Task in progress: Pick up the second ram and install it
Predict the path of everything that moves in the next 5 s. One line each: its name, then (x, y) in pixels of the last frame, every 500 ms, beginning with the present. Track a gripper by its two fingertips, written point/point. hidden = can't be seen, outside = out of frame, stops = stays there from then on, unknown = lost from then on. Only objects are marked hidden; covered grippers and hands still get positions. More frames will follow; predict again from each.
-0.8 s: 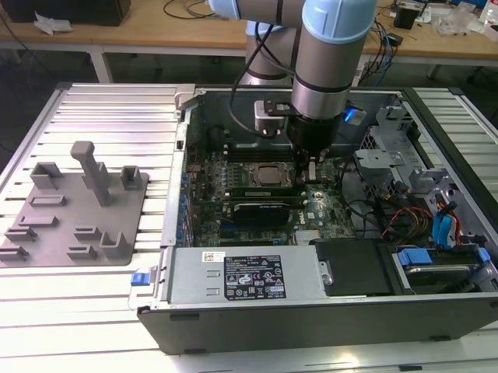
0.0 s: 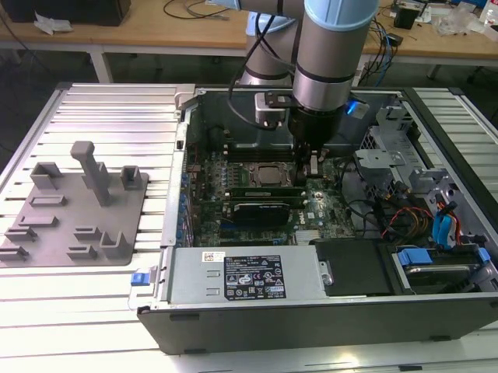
gripper: (295, 196)/(295, 196) (282, 196)/(282, 196) (271, 196)/(271, 196) (264, 196)/(264, 196) (258, 196)/(258, 196) (249, 197)/(249, 197) stops

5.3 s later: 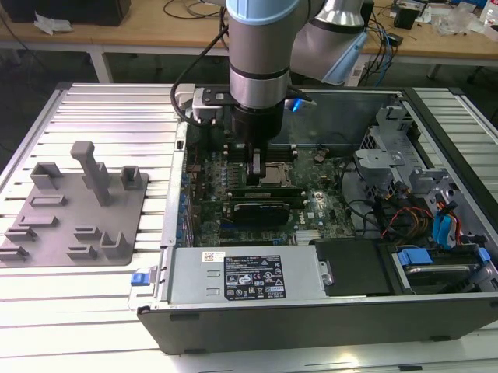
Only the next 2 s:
gripper: (248, 195)/(248, 195) (248, 195)/(248, 195) (250, 195)/(250, 195) (254, 195)/(254, 195) (268, 195)/(268, 195)

